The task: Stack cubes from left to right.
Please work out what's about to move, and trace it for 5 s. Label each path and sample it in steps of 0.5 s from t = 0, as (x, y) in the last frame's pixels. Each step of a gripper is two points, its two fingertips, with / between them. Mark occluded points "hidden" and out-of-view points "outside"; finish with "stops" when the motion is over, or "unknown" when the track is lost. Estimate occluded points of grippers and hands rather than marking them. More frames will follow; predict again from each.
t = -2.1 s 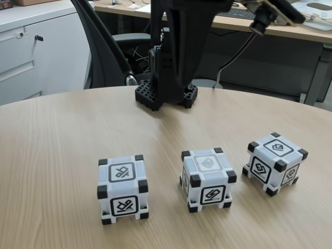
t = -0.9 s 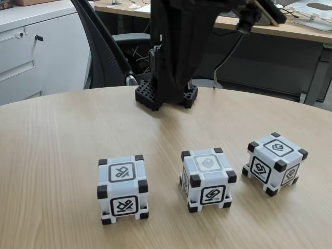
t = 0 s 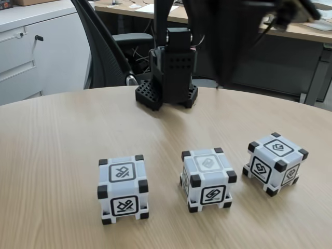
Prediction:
white cube with heart-like symbol: (275, 164) (275, 164) (275, 164) (275, 164) (275, 164) (275, 164) (275, 164) (275, 164) (267, 159) (264, 155) (264, 152)
gripper: (219, 91)/(220, 91) (261, 103)/(261, 104) (258, 116)/(274, 123) (257, 116)/(307, 138) (251, 127)/(300, 162) (247, 133)/(291, 173) (256, 135)/(298, 173) (248, 142)/(285, 182) (247, 144)/(278, 178) (243, 150)/(263, 175) (245, 149)/(263, 170)

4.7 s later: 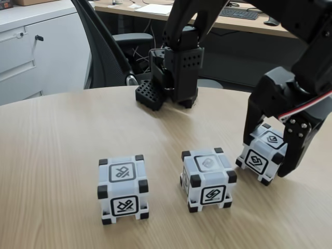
white cube with heart-like symbol: (265, 155) (264, 150) (244, 137) (225, 124) (202, 115) (166, 118) (130, 122) (113, 128) (109, 135) (108, 142) (114, 148)
gripper: (244, 149)/(262, 170) (248, 145)/(267, 165) (272, 114)/(301, 129) (242, 115)/(266, 131) (183, 118)/(196, 137) (133, 115)/(134, 134) (113, 112)/(110, 130) (114, 127)/(112, 149) (106, 139)/(101, 160) (108, 139)/(102, 161) (116, 143)/(110, 166)

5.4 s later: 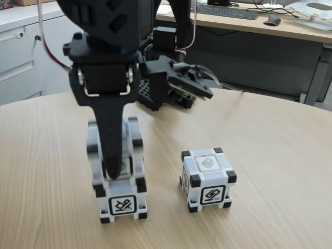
gripper: (115, 143)/(112, 172) (116, 142)/(113, 184) (126, 131)/(133, 173) (135, 132)/(144, 180) (151, 133)/(169, 186) (181, 134)/(207, 187) (190, 135)/(207, 189) (196, 144)/(211, 201) (198, 151)/(215, 206) (195, 154)/(209, 207) (197, 159)/(205, 189)

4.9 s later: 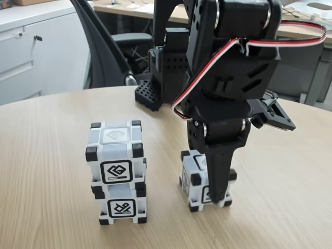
white cube with paperclip-like symbol: (208, 178) (205, 174) (209, 171) (201, 146) (189, 117) (178, 87) (156, 80) (123, 77) (106, 75) (103, 75) (107, 89)
gripper: (196, 157)/(206, 195) (196, 164)/(203, 189) (196, 163)/(204, 188) (209, 142)/(220, 163) (216, 101)/(233, 109) (178, 98)/(186, 106) (155, 97)/(158, 105) (128, 94)/(124, 101) (110, 92)/(102, 98) (109, 91)/(99, 98) (115, 101)/(105, 111)

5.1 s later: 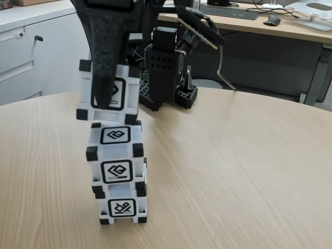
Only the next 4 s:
white cube with paperclip-like symbol: (108, 92) (110, 95) (109, 105) (107, 112) stops
gripper: (115, 101)/(105, 111) (114, 101)/(106, 112) (112, 107)/(103, 122) (115, 107)/(100, 134) (117, 106)/(101, 136) (128, 108)/(119, 138) (187, 112)/(208, 143) (219, 113)/(243, 132) (221, 111)/(221, 111)

